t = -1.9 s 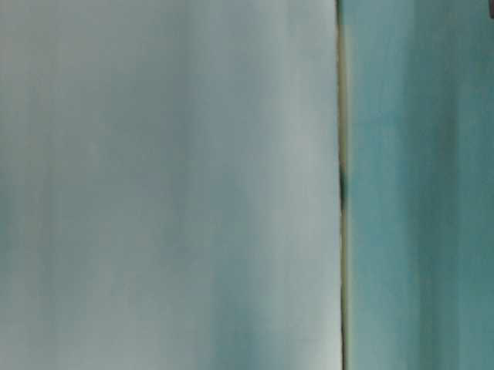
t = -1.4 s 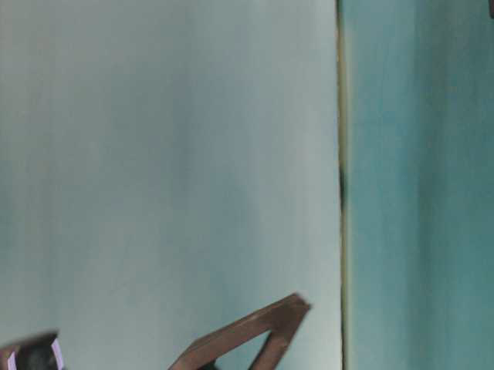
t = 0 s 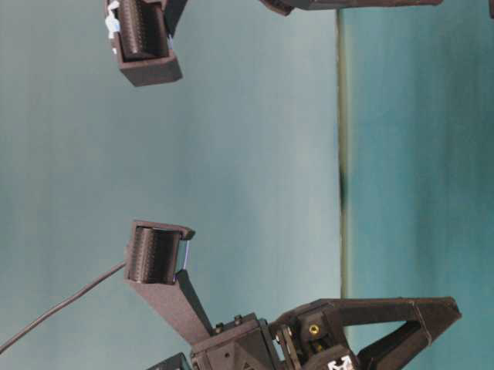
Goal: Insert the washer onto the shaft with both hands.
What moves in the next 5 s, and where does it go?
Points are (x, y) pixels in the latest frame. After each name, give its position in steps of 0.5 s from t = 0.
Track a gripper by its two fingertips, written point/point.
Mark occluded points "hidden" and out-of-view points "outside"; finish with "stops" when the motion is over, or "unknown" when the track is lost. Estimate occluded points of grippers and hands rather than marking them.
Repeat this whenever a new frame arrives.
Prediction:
left gripper: (459, 311)/(452, 302) (492, 327)/(453, 310) (492, 326)/(471, 311) (492, 339)/(492, 324) (492, 319)/(492, 307) (492, 319)/(492, 306) (492, 320)/(492, 306) (492, 319)/(492, 306) (492, 317)/(492, 307) stops
right gripper: (442, 0)/(436, 0) (432, 12)/(435, 0) (437, 26)/(454, 0) (484, 23)/(492, 0) (488, 15)/(492, 0) (486, 16)/(492, 0) (483, 18)/(492, 0) (483, 18)/(492, 0) (486, 18)/(492, 0) (492, 13)/(492, 1) (492, 11)/(492, 6)

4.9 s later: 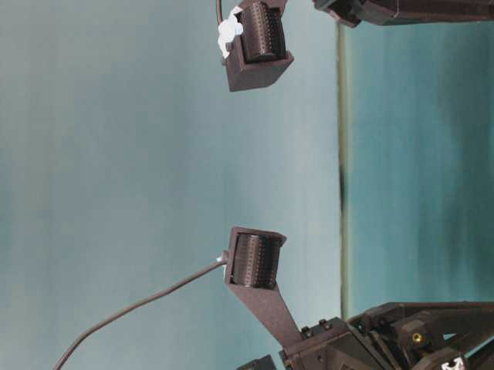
threaded metal shaft: hidden hidden (465, 51) (412, 83) (398, 90) (384, 99) (375, 103) stops
silver ring washer: hidden hidden (469, 316) (371, 275) (337, 251) (341, 191) (337, 169) (346, 153) (357, 135) (366, 121) (373, 110)
left gripper: (492, 315)/(492, 308) (492, 311)/(492, 304) (480, 324)/(466, 314) (379, 278)/(368, 273) (345, 252)/(335, 251) (347, 190)/(338, 191) (343, 166)/(335, 170) (352, 148)/(344, 155) (363, 129)/(354, 137) (372, 115)/(362, 124) (379, 103)/(370, 112)
right gripper: (492, 11)/(492, 6) (492, 11)/(492, 6) (483, 28)/(472, 21) (437, 59)/(425, 51) (422, 68)/(412, 58) (409, 78)/(399, 68) (400, 84)/(391, 73) stops

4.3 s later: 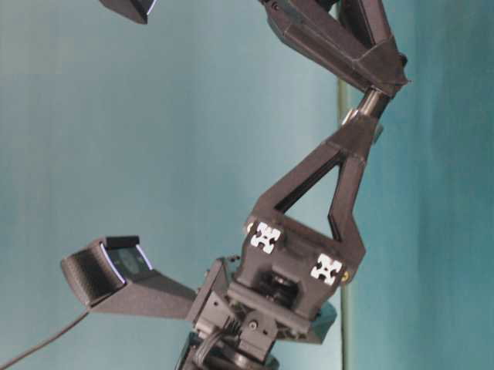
threaded metal shaft: (375, 104) (376, 104) (376, 103) (377, 103) (378, 103) (379, 103) (381, 103) (384, 102) (387, 101) (388, 101) (394, 98)
silver ring washer: (363, 126) (370, 115) (378, 104) (381, 99) (381, 99) (382, 99) (384, 98) (387, 97) (389, 95) (391, 95) (397, 91)
left gripper: (369, 119)/(360, 128) (376, 108)/(367, 117) (383, 96)/(374, 105) (391, 98)/(375, 110) (398, 110)/(372, 125) (406, 121)/(369, 139) (413, 157)/(371, 169) (420, 210)/(377, 208) (426, 262)/(383, 248) (381, 273)/(353, 258) (367, 282)/(345, 267)
right gripper: (401, 87)/(391, 76) (402, 85)/(393, 75) (404, 84)/(394, 74) (405, 83)/(395, 73) (405, 83)/(395, 73) (406, 83)/(396, 73) (408, 82)/(398, 72) (411, 80)/(400, 70) (413, 79)/(403, 68) (415, 79)/(404, 68) (420, 76)/(409, 65)

